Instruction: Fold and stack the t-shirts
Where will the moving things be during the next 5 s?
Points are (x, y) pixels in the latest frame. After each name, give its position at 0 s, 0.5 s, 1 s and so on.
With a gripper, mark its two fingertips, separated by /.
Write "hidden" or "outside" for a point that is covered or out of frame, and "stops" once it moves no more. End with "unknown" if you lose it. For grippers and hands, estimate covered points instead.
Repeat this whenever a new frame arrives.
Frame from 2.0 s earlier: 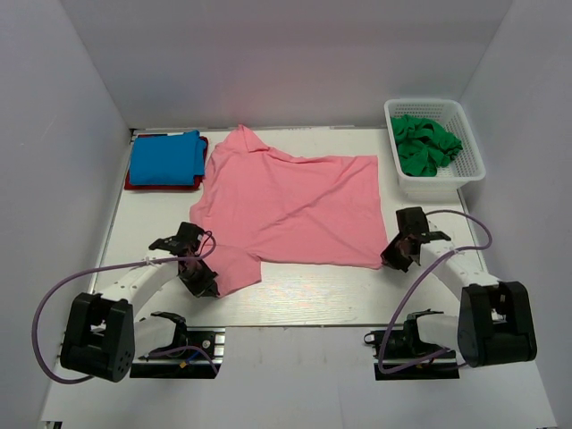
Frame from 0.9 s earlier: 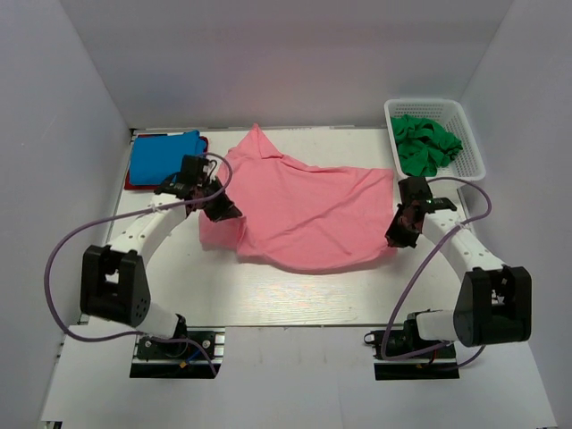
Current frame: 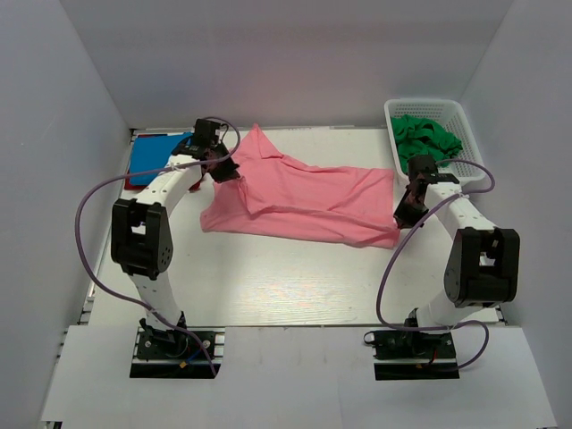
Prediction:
pink t-shirt: (297, 196) (297, 196) (297, 196) (297, 196) (297, 196) (297, 196) (297, 196) (293, 201) (293, 215) (297, 234) (300, 239)
robot's left gripper: (237, 175)/(237, 175) (238, 175)/(238, 175) (230, 169)/(252, 157) (226, 192)/(248, 180) (223, 209)/(246, 197) (217, 214)/(241, 203) (217, 213)/(240, 202) (213, 218)/(236, 206) (197, 235)/(220, 221) (196, 267)/(218, 249) (212, 241)/(236, 228)
robot's right gripper: (401, 227)/(401, 227) (400, 221)/(400, 221) (383, 203)/(406, 212) (362, 213)/(385, 221) (348, 208)/(371, 214) (350, 190)/(373, 194) (358, 212)/(382, 218) (358, 223)/(380, 233) (378, 227)/(398, 243) (380, 252)/(401, 268) (389, 225)/(413, 238)

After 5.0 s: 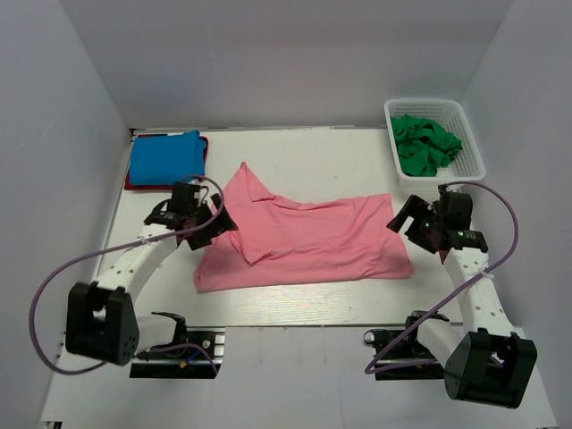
robot's left gripper: (212, 241)/(236, 228) (240, 256)/(267, 249) (246, 261)/(264, 257) (259, 245)/(259, 245) (260, 229)/(277, 229) (246, 225)/(274, 224) (224, 271)/(252, 265) (212, 280)/(240, 269) (226, 194)/(254, 187) (235, 177)/(253, 171) (244, 175)/(244, 175)
robot's right gripper: (389, 225)/(413, 238) (397, 206)/(420, 221) (394, 203)/(416, 218) (395, 207)/(417, 222) (393, 211)/(415, 226) (389, 213)/(411, 226) (373, 247)/(394, 261) (379, 249)/(401, 264) (380, 190)/(406, 198) (371, 188)/(397, 195) (367, 185)/(393, 191)

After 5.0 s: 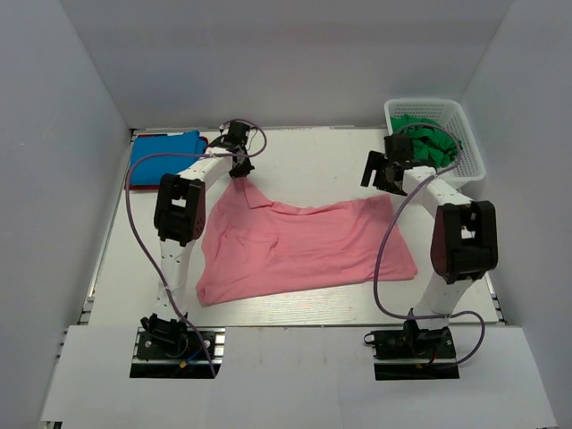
pink t-shirt: (299, 245) (299, 245) (299, 245) (299, 244) (303, 250) (307, 256) (306, 260) (306, 260) (306, 260) (302, 260) (299, 259)
robot's left gripper: (244, 175)/(244, 175) (241, 180)/(241, 180) (242, 182)/(242, 182) (237, 180)/(237, 180) (224, 206)/(224, 206) (220, 246)/(220, 246) (219, 282)/(232, 272) (216, 268)/(241, 253) (223, 258)/(247, 245) (219, 255)/(243, 242) (213, 253)/(238, 240)
robot's right gripper: (366, 185)/(392, 191) (370, 189)/(392, 200) (373, 193)/(389, 202) (382, 197)/(382, 197) (388, 194)/(388, 194) (392, 200)/(392, 200) (395, 216)/(397, 217) (398, 224)/(425, 239) (342, 222)/(367, 220) (369, 242)/(397, 249) (403, 234)/(425, 248)

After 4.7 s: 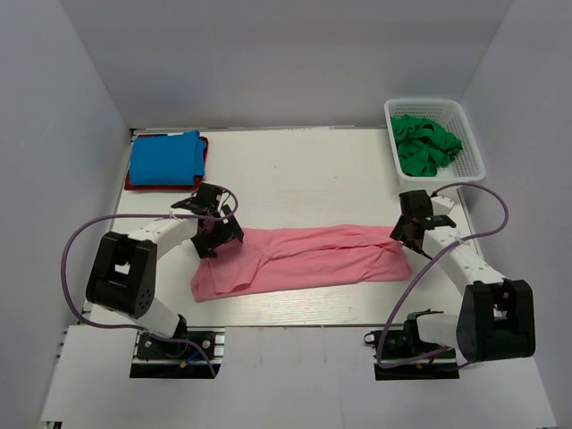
pink t-shirt: (299, 259) (298, 259) (298, 259) (298, 259) (298, 258) (298, 258) (296, 245) (301, 220) stops
robot's left gripper: (215, 254)/(239, 241) (213, 253)/(238, 240) (213, 253)/(238, 240) (213, 253)/(238, 240) (213, 253)/(238, 240) (213, 253)/(238, 240) (228, 213)/(252, 203) (286, 148)/(300, 138) (301, 143)/(316, 137) (276, 107)/(297, 109) (262, 263)/(285, 259)
robot's right gripper: (404, 239)/(430, 253) (393, 233)/(412, 249) (385, 237)/(397, 251) (395, 238)/(395, 238) (394, 233)/(402, 238) (396, 221)/(417, 233) (357, 237)/(378, 245) (313, 297)/(331, 289) (315, 277)/(336, 268) (332, 273)/(355, 273) (341, 294)/(347, 293)

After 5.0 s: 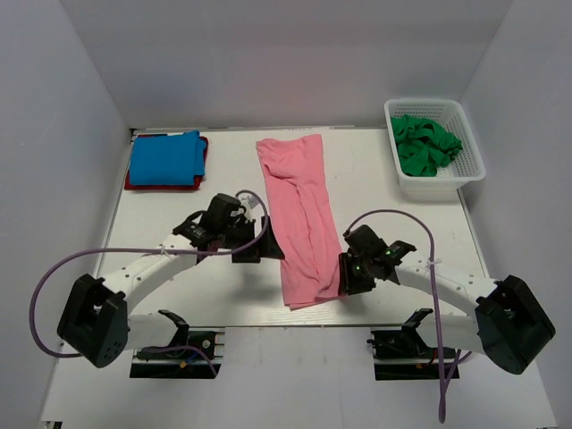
pink t-shirt: (302, 221) (302, 221) (302, 221) (302, 217) (300, 204) (299, 192) (299, 189) stops
robot's left gripper: (261, 260)/(284, 256) (270, 305)/(293, 309) (282, 302)/(297, 307) (290, 300)/(290, 300) (298, 246)/(298, 246) (279, 211)/(279, 211) (272, 197)/(272, 197) (257, 191)/(281, 182) (241, 189)/(266, 179) (218, 229)/(244, 219) (214, 233)/(241, 222)
robot's right gripper: (339, 292)/(347, 292) (344, 298)/(344, 298) (344, 296)/(344, 296) (341, 287)/(341, 287) (332, 234)/(332, 234) (333, 195)/(333, 195) (328, 180)/(328, 180) (309, 166)/(321, 167) (305, 191)/(326, 190) (288, 215)/(306, 208) (279, 189)/(299, 184)

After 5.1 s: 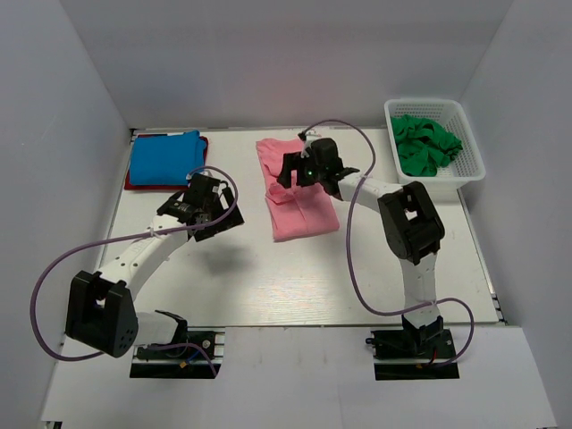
pink t-shirt: (299, 188) (299, 188) (298, 187) (298, 187) (298, 187) (298, 187) (298, 187) (298, 187) (298, 188) (299, 202) (301, 208)
robot's left gripper: (214, 233)/(241, 222) (235, 225)/(261, 218) (279, 212)/(300, 208) (282, 198)/(305, 197) (282, 176)/(305, 175) (262, 174)/(288, 173) (272, 239)/(293, 237) (281, 241)/(284, 241) (279, 239)/(279, 239) (272, 251)/(272, 251) (276, 232)/(276, 232)
robot's right gripper: (278, 179)/(299, 175) (295, 166)/(318, 165) (341, 185)/(367, 190) (351, 186)/(376, 191) (349, 193)/(374, 196) (331, 213)/(352, 216) (324, 225)/(344, 229) (329, 225)/(336, 228) (336, 228)/(336, 228) (342, 240)/(342, 240) (349, 223)/(349, 223)

